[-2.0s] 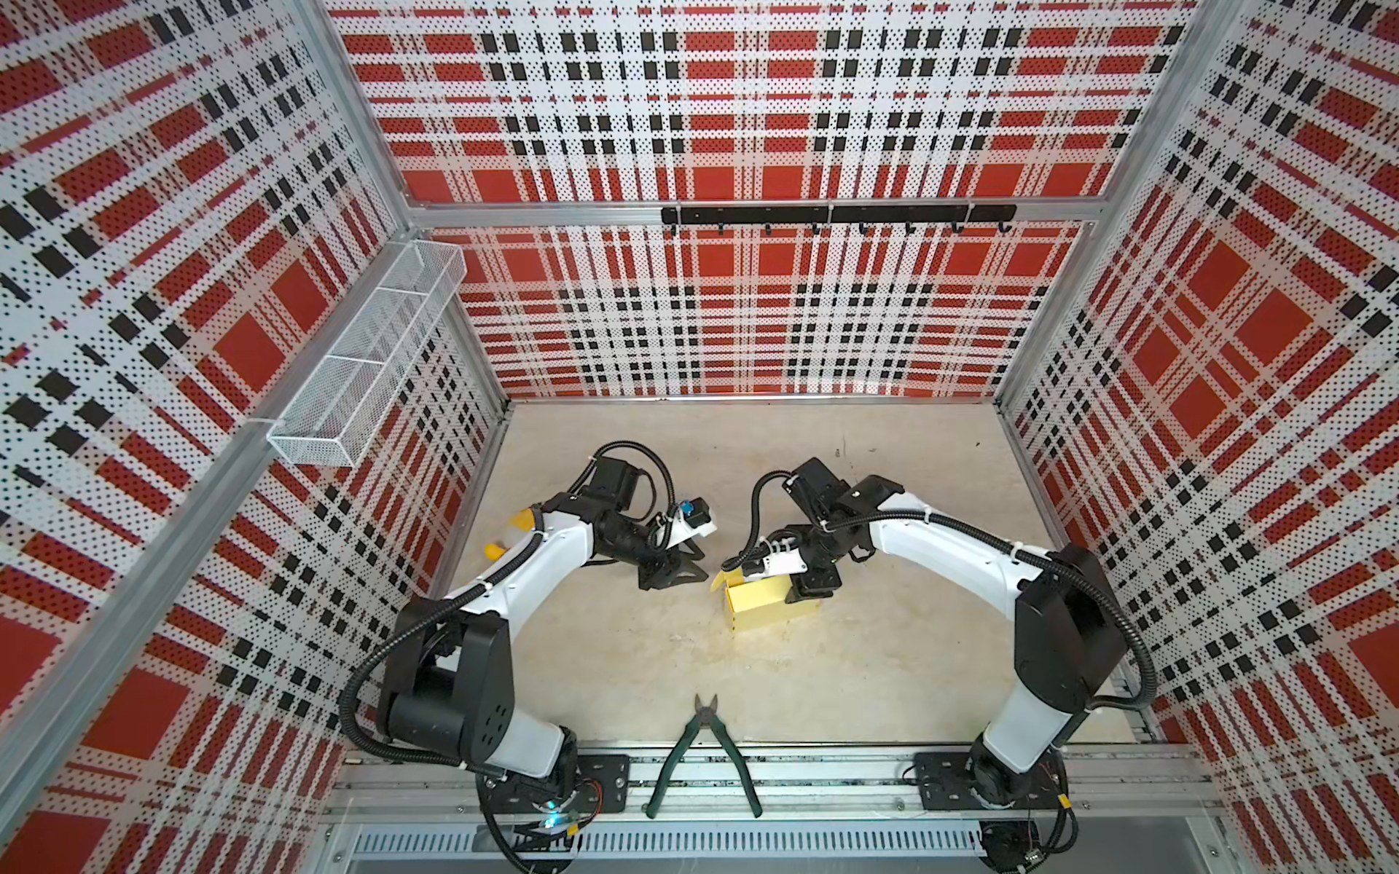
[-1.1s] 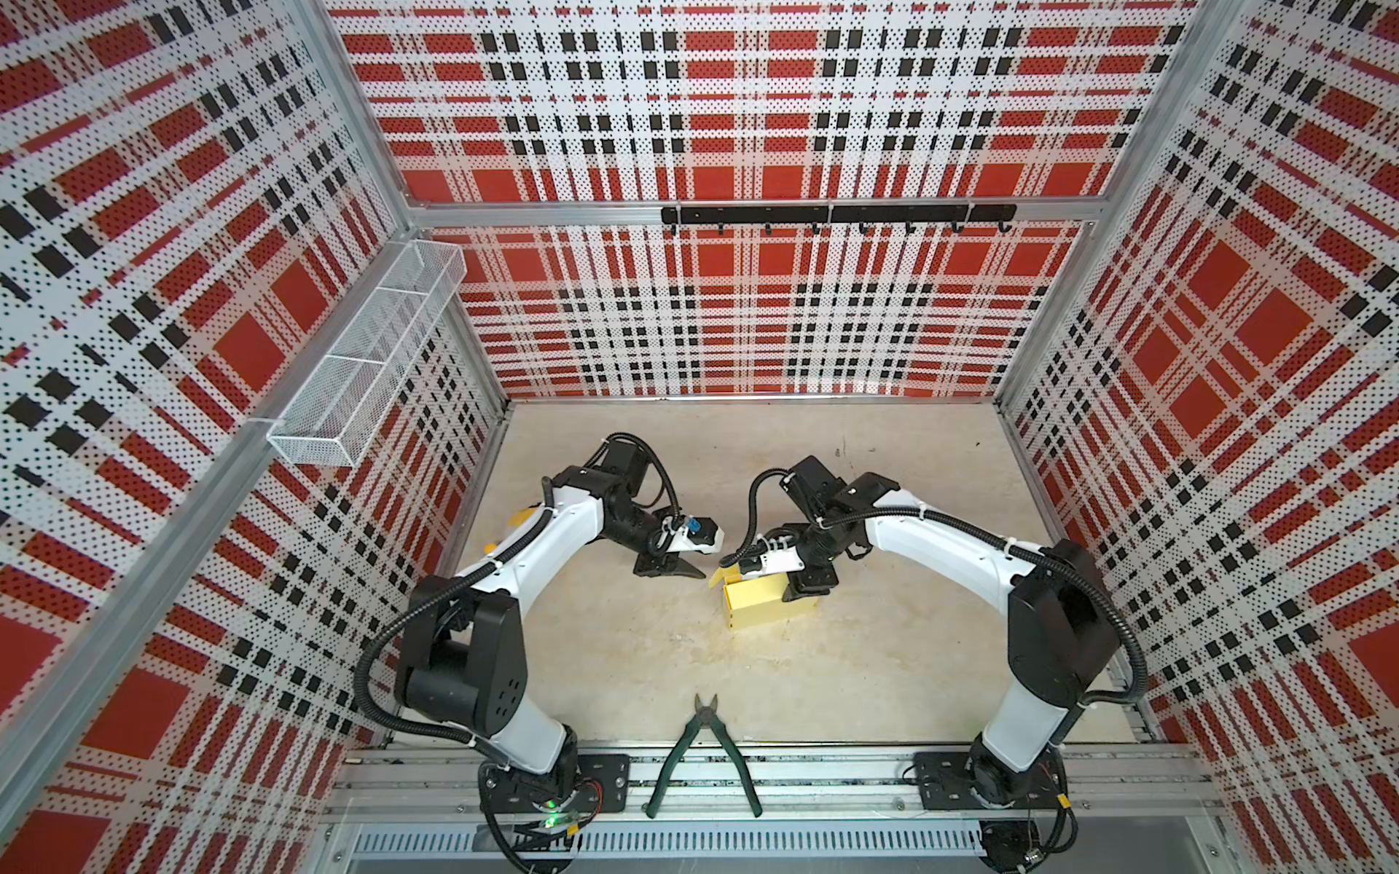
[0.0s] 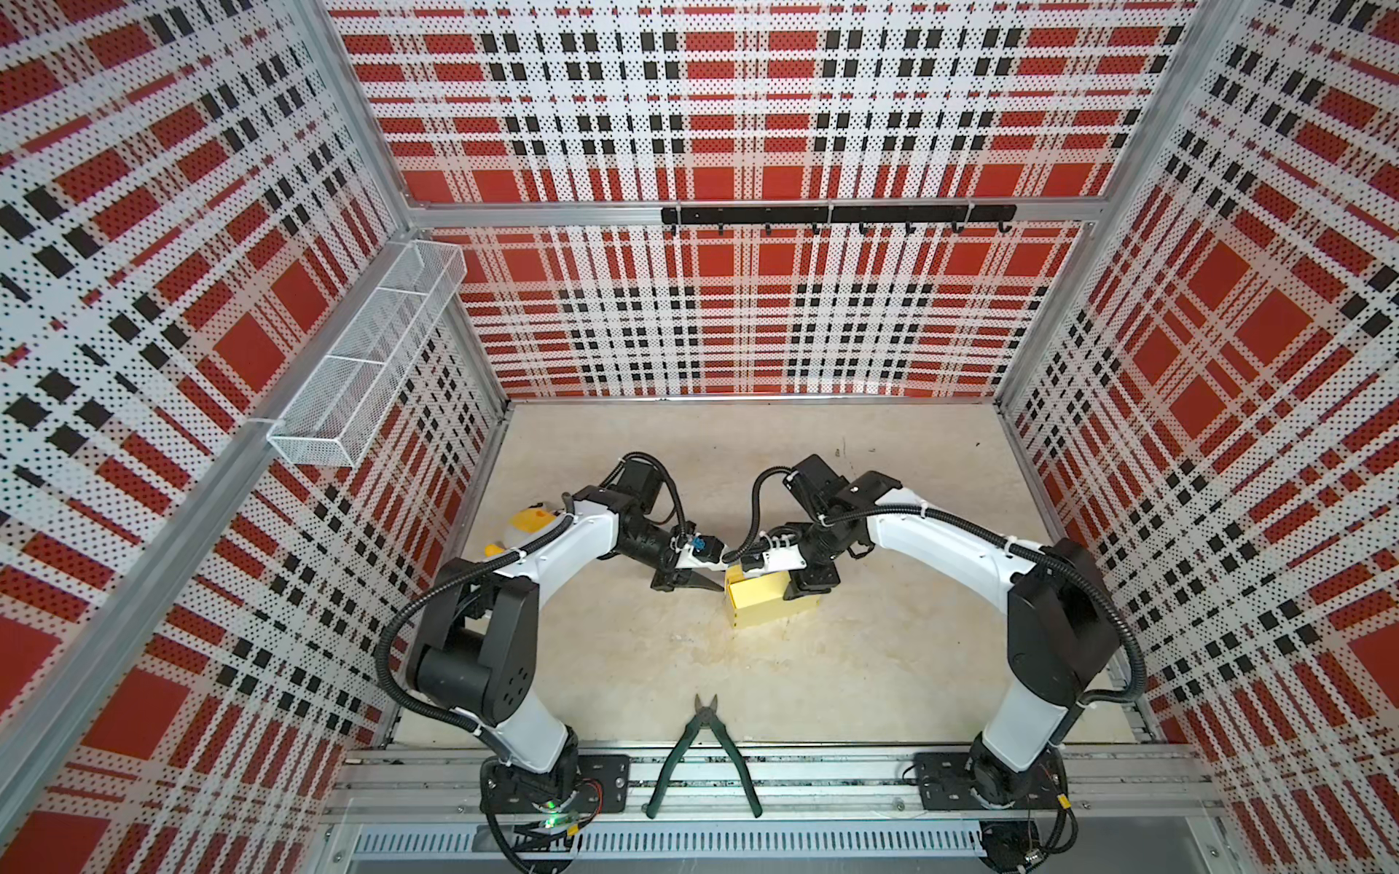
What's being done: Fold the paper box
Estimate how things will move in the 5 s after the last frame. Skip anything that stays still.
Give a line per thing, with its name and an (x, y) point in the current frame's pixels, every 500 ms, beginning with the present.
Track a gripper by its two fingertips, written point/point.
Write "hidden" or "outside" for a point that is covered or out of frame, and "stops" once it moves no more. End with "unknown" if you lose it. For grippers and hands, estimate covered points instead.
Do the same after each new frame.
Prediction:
robot's left gripper: (729, 571)/(723, 589) (735, 566)/(730, 584) (742, 566)/(736, 588) (748, 572)/(741, 594) (749, 570)/(742, 591) (755, 574)/(748, 596) (760, 575)/(755, 597) (761, 579)/(757, 599) (764, 587)/(758, 608) stops
robot's right gripper: (786, 599)/(776, 568) (787, 602)/(776, 568) (802, 596)/(790, 552) (803, 595)/(789, 540) (856, 602)/(862, 543) (824, 597)/(838, 551) (808, 597)/(822, 552) stops

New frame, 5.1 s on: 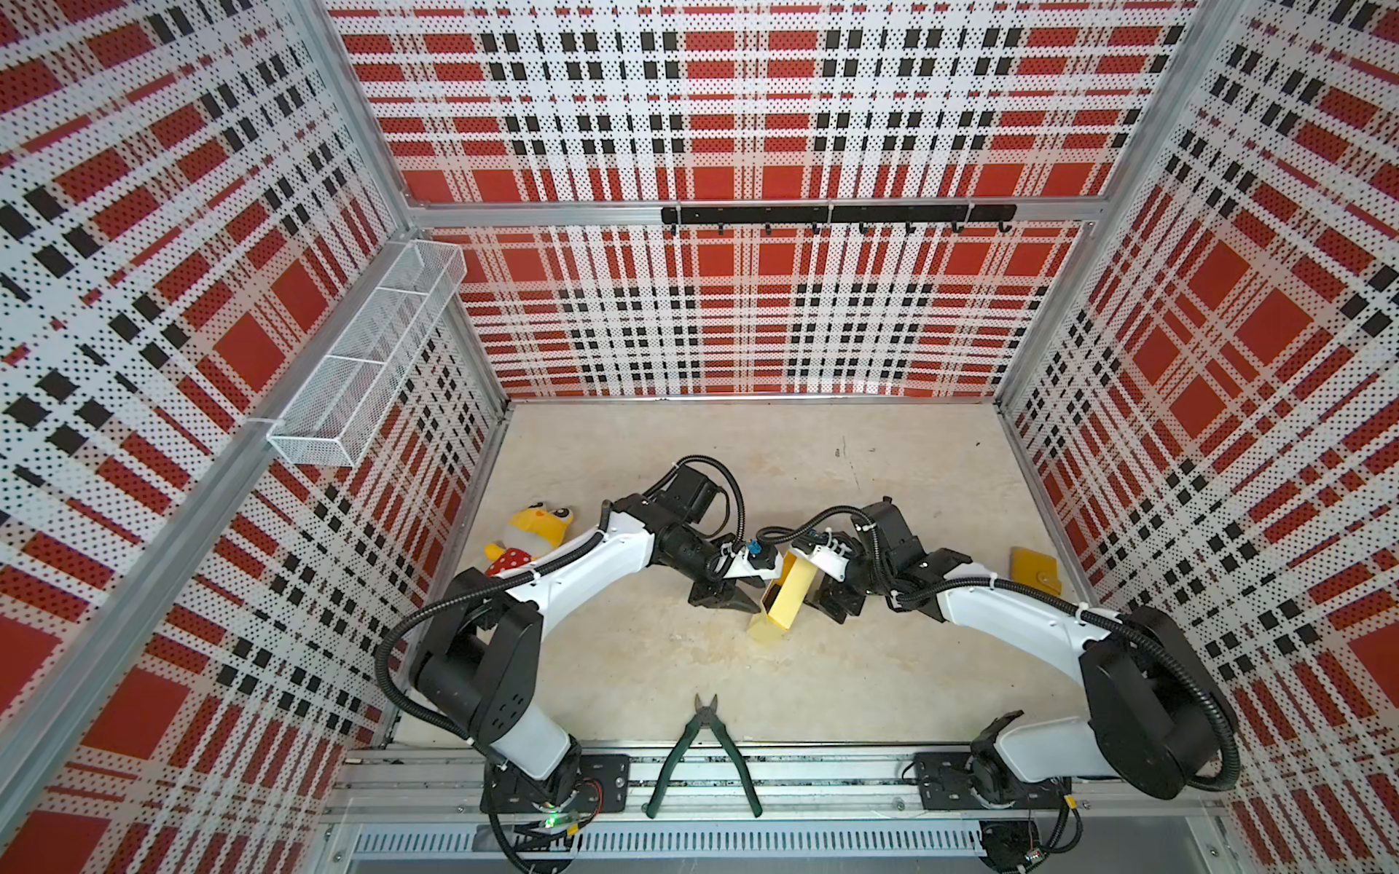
robot's right gripper: (803, 601)/(819, 560) (797, 593)/(814, 553) (793, 587)/(811, 548) (791, 586)/(809, 548) (795, 580)/(813, 542) (806, 576)/(826, 539) (810, 578)/(829, 546) (825, 510)/(840, 489) (817, 518)/(826, 501) (815, 515)/(819, 506) (817, 513)/(817, 513)

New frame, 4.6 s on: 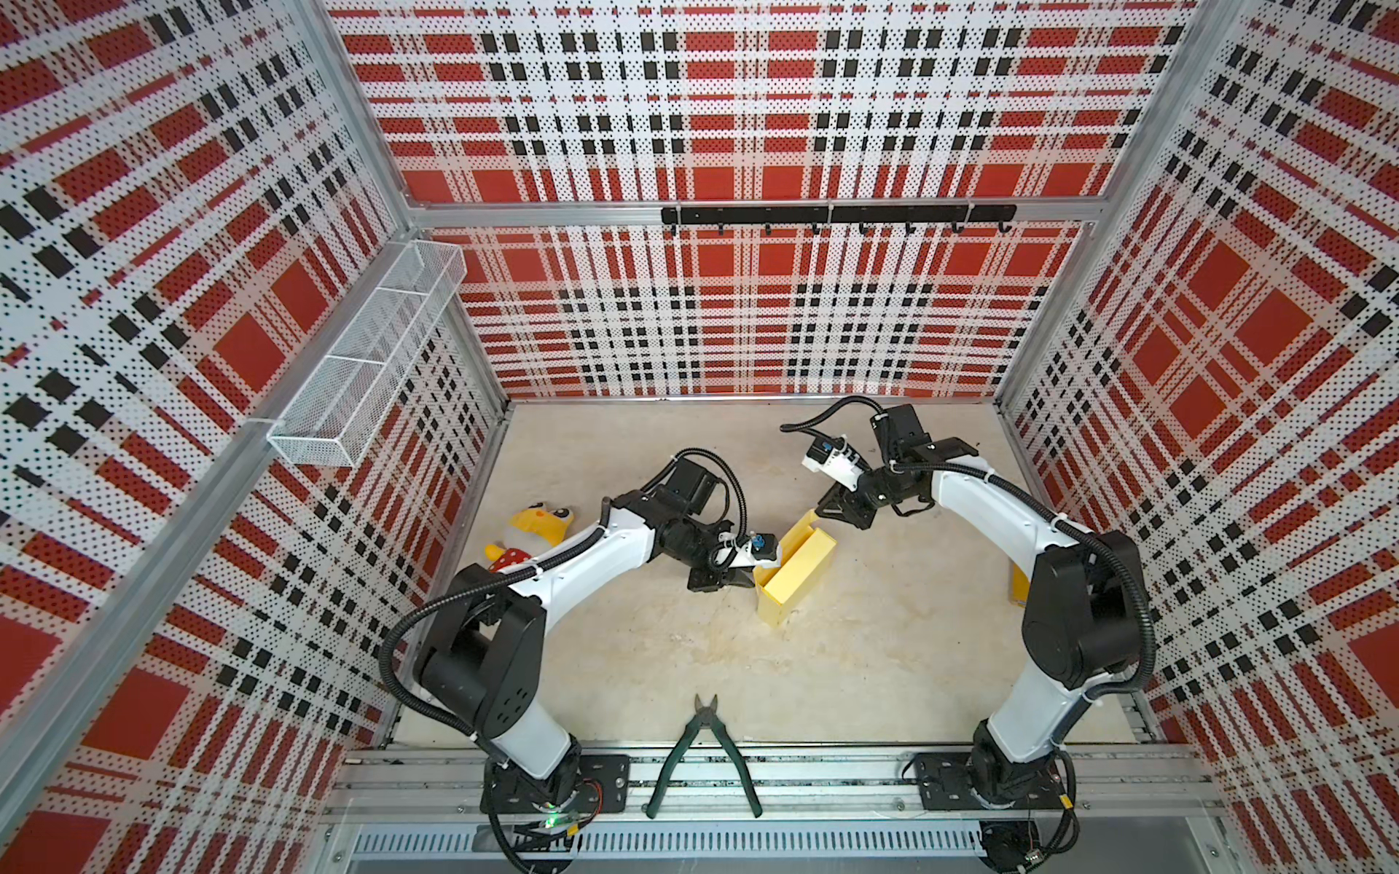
robot's left gripper: (755, 572)/(752, 586) (756, 572)/(754, 586) (759, 575)/(757, 589) (763, 579)/(761, 594) (766, 579)/(764, 593) (778, 561)/(776, 580) (785, 527)/(791, 550) (784, 543)/(799, 555) (791, 560)/(804, 576) (774, 524)/(784, 539) (759, 563)/(766, 573)
robot's right gripper: (816, 514)/(819, 508) (816, 513)/(816, 513) (818, 523)/(818, 523) (825, 530)/(825, 530) (841, 527)/(855, 516) (833, 605)/(844, 601) (824, 593)/(834, 590) (814, 594)/(823, 592) (794, 577)/(803, 576) (806, 581)/(815, 579) (792, 539)/(800, 538)

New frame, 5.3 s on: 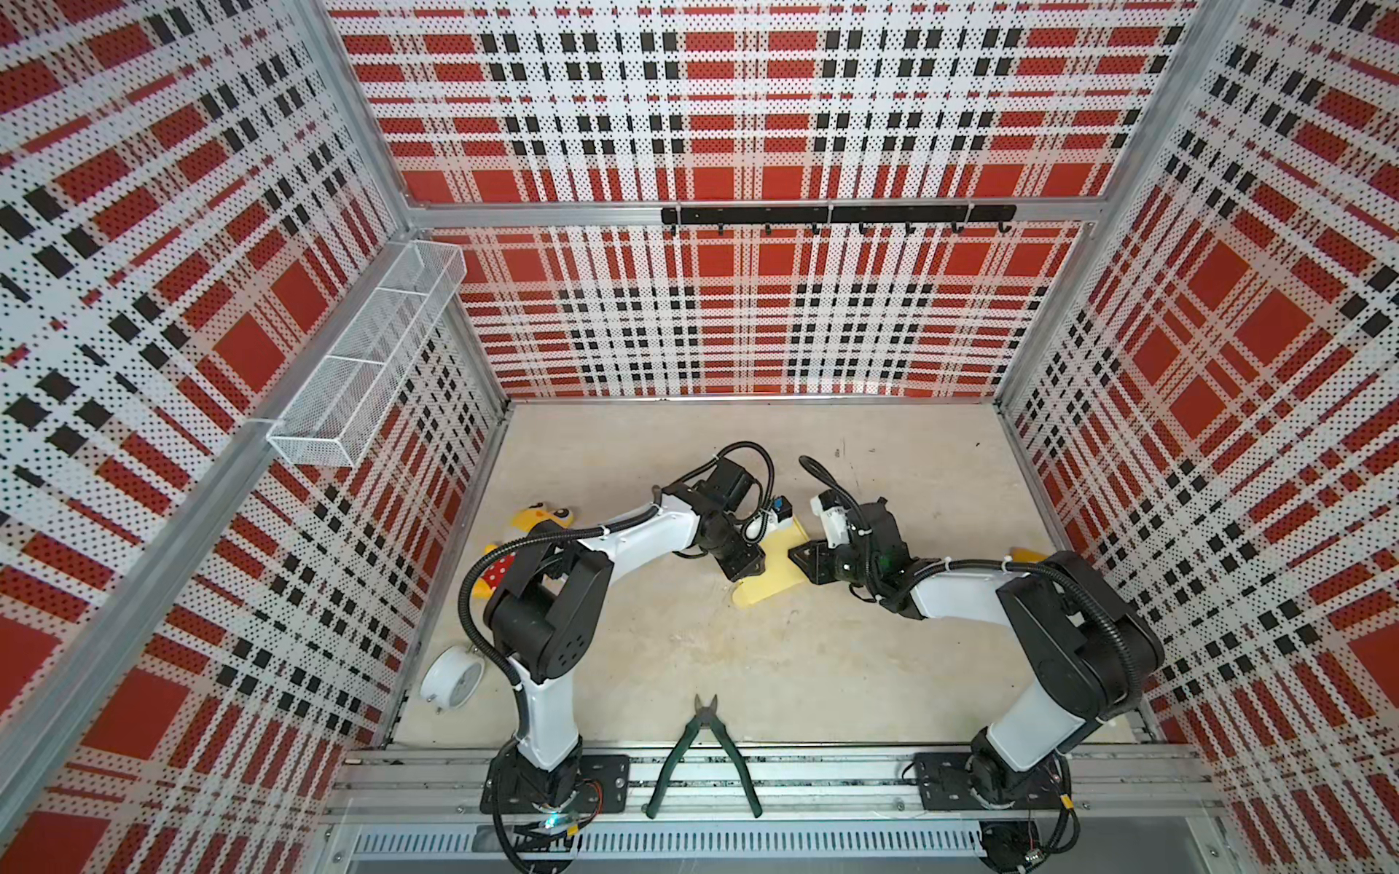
yellow paper box: (776, 564) (774, 555) (774, 551) (774, 547) (772, 547) (769, 548) (767, 548) (766, 546) (765, 544) (765, 546) (774, 531)
robot's left gripper: (756, 561)/(763, 572) (718, 529)/(740, 541) (725, 565)/(746, 565) (732, 552)/(741, 551) (728, 550)/(735, 549) (728, 547)/(734, 546) stops
robot's right gripper: (788, 555)/(795, 554) (810, 535)/(823, 533) (798, 546)/(809, 545) (798, 524)/(814, 529) (790, 517)/(805, 525) (793, 530)/(808, 540) (797, 542)/(811, 556) (789, 530)/(800, 546) (792, 533)/(805, 551) (788, 533)/(809, 560) (781, 538)/(788, 551)

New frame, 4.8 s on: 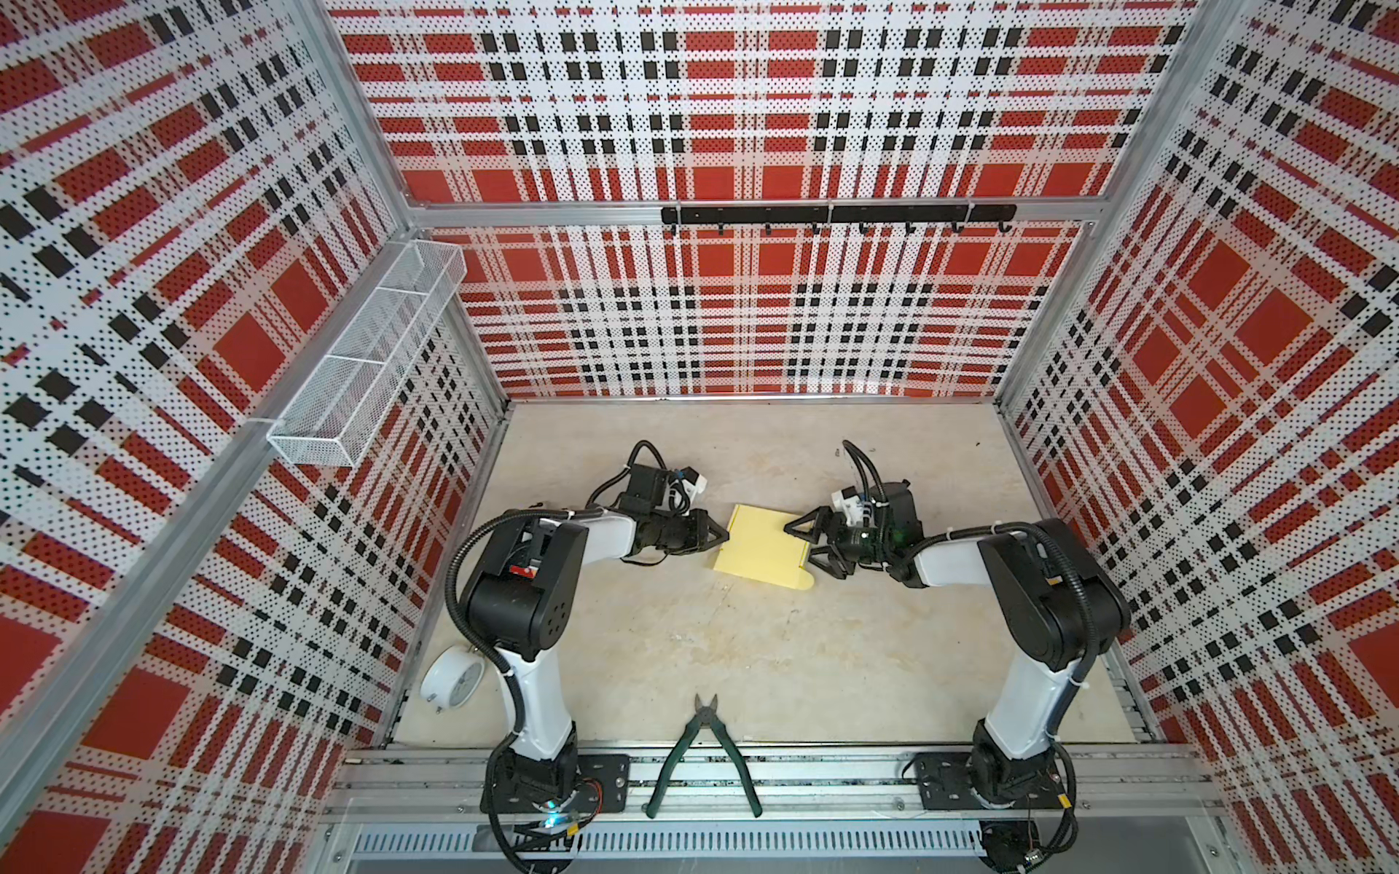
yellow paper box: (765, 546) (783, 514) (793, 490) (785, 486) (777, 483) (775, 482) (765, 480) (765, 502) (783, 514) stops
robot's left gripper: (725, 539)/(728, 538) (714, 533)/(727, 533) (708, 404)/(704, 451) (724, 432)/(712, 483) (734, 457)/(724, 496) (737, 467)/(730, 492) (723, 459)/(718, 483) (734, 509)/(732, 530) (754, 526)/(759, 543) stops
robot's right gripper: (785, 530)/(801, 556) (786, 531)/(791, 544) (818, 472)/(814, 489) (800, 477)/(796, 495) (793, 475)/(789, 494) (793, 476)/(789, 497) (866, 463)/(858, 502) (890, 440)/(926, 455) (852, 508)/(888, 493) (836, 497)/(856, 485) (840, 487)/(851, 481)

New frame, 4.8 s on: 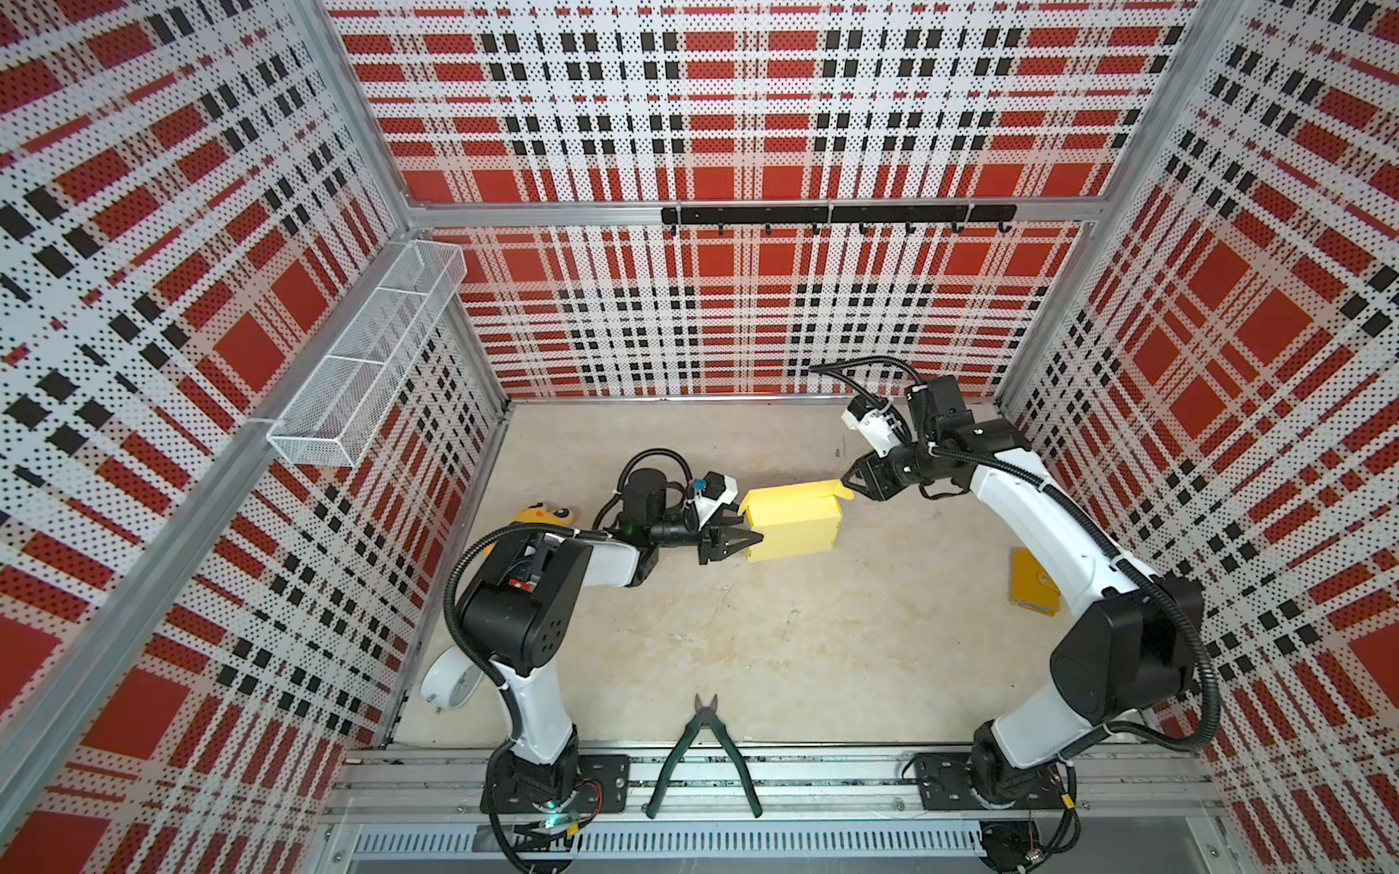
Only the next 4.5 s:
robot's right gripper: (843, 483)/(854, 476) (840, 488)/(846, 484) (843, 496)/(844, 496) (839, 496)/(839, 496) (838, 498)/(838, 498) (839, 509)/(839, 509) (838, 524)/(838, 524) (836, 524)/(836, 524) (828, 530)/(844, 533) (816, 529)/(835, 532)

